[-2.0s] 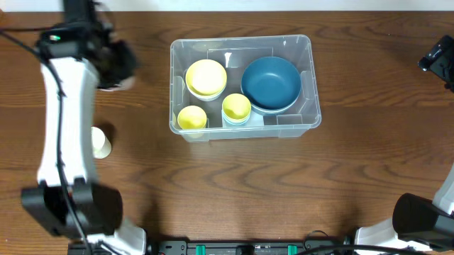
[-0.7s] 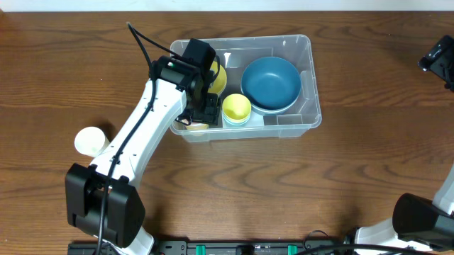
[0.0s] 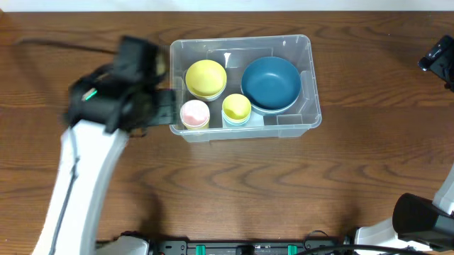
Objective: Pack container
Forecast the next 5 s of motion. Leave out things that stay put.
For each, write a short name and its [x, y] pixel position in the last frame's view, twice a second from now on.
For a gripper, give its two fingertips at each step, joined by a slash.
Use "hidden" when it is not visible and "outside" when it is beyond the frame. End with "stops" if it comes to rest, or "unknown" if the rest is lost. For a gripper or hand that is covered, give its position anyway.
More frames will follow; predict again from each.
white cup: hidden hidden hidden [98, 144] hidden hidden [193, 115] stops
robot's left gripper: [142, 110]/[171, 108] [91, 130]/[116, 116] [98, 140]/[119, 126] [115, 138]/[116, 137] [135, 111]/[135, 110] [189, 106]/[190, 106] [191, 113]/[207, 116] [188, 112]/[206, 115] [156, 109]/[199, 117] [133, 129]/[179, 141] [63, 194]/[118, 195]

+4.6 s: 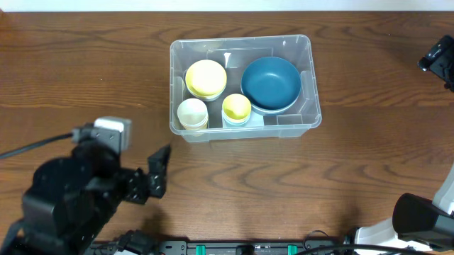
robot's left gripper: [122, 134]/[170, 144] [53, 214]/[108, 212] [69, 167]/[112, 159] [109, 137]/[149, 134] [127, 142]/[164, 141] stops
robot's right gripper: [434, 64]/outside [434, 64]/outside [434, 64]/outside [434, 64]/outside [434, 64]/outside [434, 64]/outside [434, 64]/outside [415, 58]/outside [397, 105]/[448, 128] [385, 124]/[426, 138] [358, 132]/[397, 132]

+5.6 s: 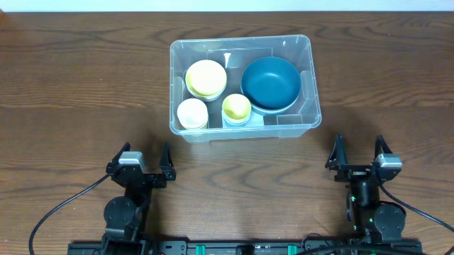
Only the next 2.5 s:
robot's right gripper: [338, 135]/[376, 136] [332, 142]/[371, 141] stops

